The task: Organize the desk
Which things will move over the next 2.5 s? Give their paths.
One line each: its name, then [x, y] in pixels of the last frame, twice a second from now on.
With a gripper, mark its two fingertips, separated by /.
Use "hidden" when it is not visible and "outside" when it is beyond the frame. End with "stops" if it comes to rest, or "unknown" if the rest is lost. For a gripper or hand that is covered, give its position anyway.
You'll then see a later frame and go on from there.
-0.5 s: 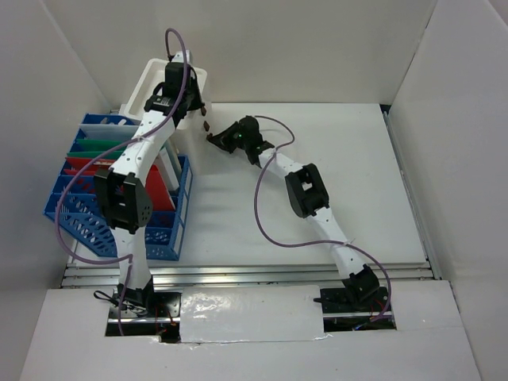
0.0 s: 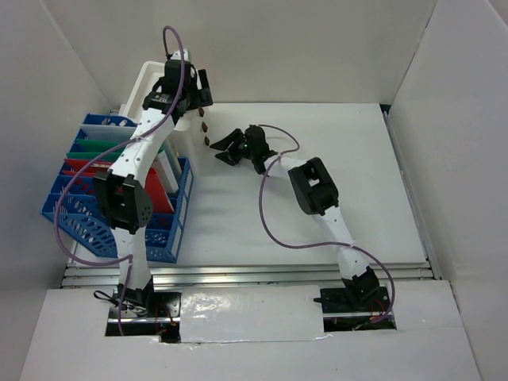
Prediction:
robot's left gripper: [183, 103]/[208, 98] [189, 83]/[217, 81] [94, 100]/[135, 96] [94, 195]/[130, 190] [82, 210]/[119, 204] [83, 215]/[119, 208]
robot's right gripper: [212, 145]/[218, 155] [239, 123]/[251, 138] [320, 115]/[349, 118] [386, 197]/[412, 190] [382, 215]/[412, 212] [378, 213]/[408, 211]

